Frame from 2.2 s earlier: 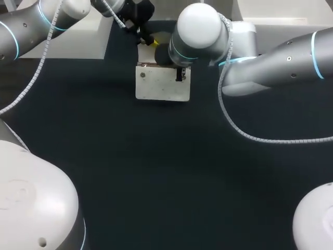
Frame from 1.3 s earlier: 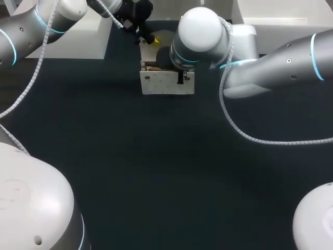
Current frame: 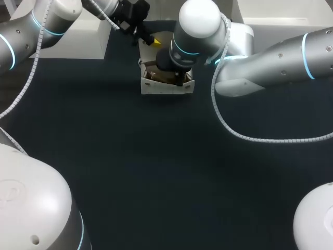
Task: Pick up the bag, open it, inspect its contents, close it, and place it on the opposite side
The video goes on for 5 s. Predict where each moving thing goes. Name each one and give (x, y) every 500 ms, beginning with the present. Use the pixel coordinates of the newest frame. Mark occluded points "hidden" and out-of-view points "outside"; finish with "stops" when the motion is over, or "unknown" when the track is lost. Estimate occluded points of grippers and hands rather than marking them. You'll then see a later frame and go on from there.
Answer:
white handbag: (166, 68) (167, 67) (167, 67) (168, 66) (167, 70) (166, 74) (166, 76) (166, 78) (166, 80) (165, 82) (164, 84)
robot's left gripper: (157, 41) (158, 41) (158, 41) (159, 40) (160, 46) (158, 47) (159, 53) (159, 54) (160, 60) (159, 64) (159, 64)
robot's right gripper: (177, 71) (177, 71) (177, 70) (177, 66) (177, 58) (177, 66) (178, 76) (176, 75) (176, 85) (179, 90) (180, 91)

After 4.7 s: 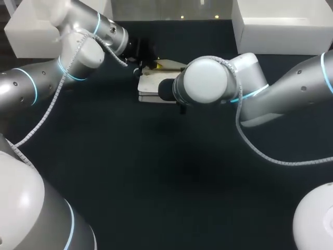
robot's left gripper: (159, 64) (160, 65) (161, 66) (161, 66) (160, 74) (160, 75) (160, 75) (161, 77) (161, 76) (160, 71) (160, 69)

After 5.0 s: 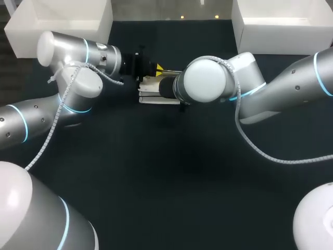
robot's left gripper: (160, 70) (157, 82) (159, 79) (160, 79) (160, 80) (159, 80) (161, 79) (160, 80) (160, 77) (155, 74) (144, 72)
robot's right gripper: (180, 90) (180, 90) (180, 90) (180, 90) (180, 90) (179, 89) (179, 90) (180, 90) (179, 90) (180, 89) (184, 80)

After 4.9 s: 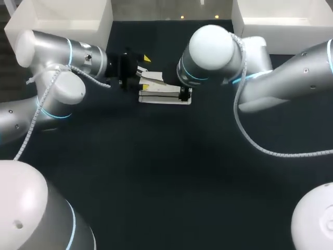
robot's left gripper: (147, 73) (137, 76) (133, 75) (140, 68) (138, 63) (137, 65) (138, 65) (135, 70) (137, 72) (139, 74) (138, 75)
robot's right gripper: (184, 83) (188, 74) (190, 70) (192, 68) (204, 59) (205, 64) (206, 66) (205, 66) (203, 67) (201, 69) (200, 75)

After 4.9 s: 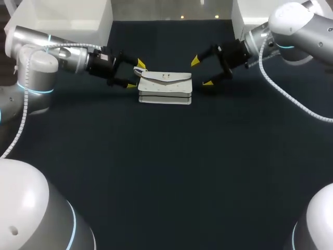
white handbag: (165, 88) (165, 88) (165, 88) (165, 88) (165, 87) (165, 87) (165, 87) (165, 87) (165, 87) (174, 86) (186, 84)
robot's left gripper: (137, 75) (140, 75) (142, 75) (142, 75) (141, 77) (141, 77) (141, 79) (141, 76) (133, 75) (127, 77) (121, 77)
robot's right gripper: (201, 74) (195, 75) (190, 76) (188, 78) (187, 80) (188, 79) (188, 81) (191, 80) (193, 84) (191, 87) (203, 84)

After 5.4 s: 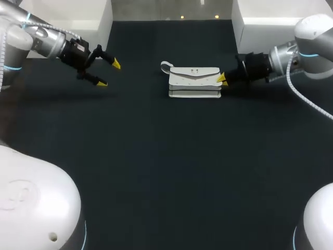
white handbag: (195, 82) (195, 82) (213, 80) (238, 74) (255, 72) (258, 71) (268, 68) (280, 64) (287, 62) stops
robot's left gripper: (110, 74) (111, 72) (97, 71) (85, 70) (76, 70) (74, 69) (71, 64) stops
robot's right gripper: (221, 82) (221, 82) (237, 79) (264, 72) (284, 71) (285, 71) (299, 65) (308, 63) (314, 60) (319, 59) (317, 56)

